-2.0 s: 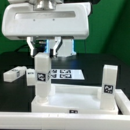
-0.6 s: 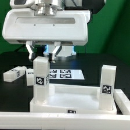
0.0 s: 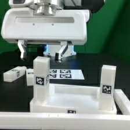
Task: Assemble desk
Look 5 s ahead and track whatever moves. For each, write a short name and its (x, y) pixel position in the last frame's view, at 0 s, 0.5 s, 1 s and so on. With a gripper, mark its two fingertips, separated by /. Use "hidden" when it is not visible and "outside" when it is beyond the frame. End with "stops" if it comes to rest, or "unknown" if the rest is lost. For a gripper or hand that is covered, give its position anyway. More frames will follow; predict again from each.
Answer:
white desk leg: (41, 80) (41, 80) (41, 80) (41, 80) (41, 80) (41, 80) (40, 80) (41, 81) (43, 81) (49, 82) (50, 83)
white desk top: (74, 100) (74, 100) (74, 100) (74, 100) (74, 100) (74, 100) (75, 100) (77, 100) (80, 101) (82, 101) (82, 101)
white desk leg: (107, 88) (107, 88) (107, 88) (107, 88) (107, 88) (107, 88) (108, 88) (110, 88) (114, 88) (118, 87) (118, 87)
gripper: (28, 60)/(55, 62) (26, 51)/(54, 52) (27, 60)/(55, 59) (31, 64)/(58, 63) (28, 66)/(56, 66) (29, 67)/(49, 67) (33, 67)/(45, 67) (33, 67)/(44, 67) (37, 67)/(44, 68) (47, 67)/(50, 70) (53, 69)/(52, 72)

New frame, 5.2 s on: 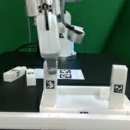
gripper: (51, 68)/(52, 73) (46, 68)/(58, 72) (41, 69)/(62, 71) (37, 70)/(64, 71) (38, 71)/(66, 71) (45, 71)/(58, 71) (46, 71)/(57, 72) (47, 71)/(55, 73) (52, 71)/(54, 74) (53, 71)/(54, 74) (46, 69)/(62, 74)

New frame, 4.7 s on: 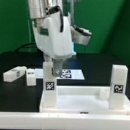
gripper: (50, 70)/(57, 75) (43, 70)/(63, 74) (40, 71)/(66, 73) (37, 71)/(65, 71) (42, 72)/(58, 71) (44, 72)/(56, 71) (45, 71)/(57, 72) (45, 71)/(54, 73) (47, 71)/(52, 73) (46, 71)/(54, 74) (41, 70)/(62, 74)

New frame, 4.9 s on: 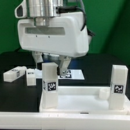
gripper: (42, 70)/(60, 74) (39, 71)/(65, 73) (37, 73)/(65, 73) (41, 73)/(59, 72) (44, 73)/(56, 72) (43, 73)/(54, 73) (46, 72)/(53, 74) (47, 72)/(52, 74) (39, 70)/(61, 74) (40, 75)/(68, 76) (36, 76)/(65, 75)

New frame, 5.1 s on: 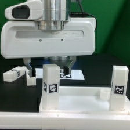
white desk leg: (51, 87) (49, 87) (48, 87) (49, 87) (50, 88) (51, 88) (51, 88) (51, 88) (51, 88) (50, 88) (50, 87)
gripper: (35, 76)/(64, 74) (42, 76)/(55, 75) (42, 76)/(55, 75) (43, 75)/(54, 76) (47, 75)/(54, 77) (45, 73)/(57, 79) (42, 74)/(65, 78) (39, 77)/(67, 78) (38, 78)/(66, 76) (37, 79)/(65, 76) (45, 78)/(58, 77)

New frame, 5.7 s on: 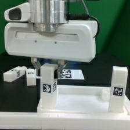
gripper: (43, 76)/(55, 78) (42, 76)/(55, 78) (43, 66)/(65, 70) (51, 66)/(74, 70) (51, 66)/(74, 70) (59, 66)/(77, 70) (65, 68)/(74, 74) (69, 70)/(73, 77) (69, 74)/(72, 82) (69, 84)/(73, 94) (67, 88)/(70, 97)

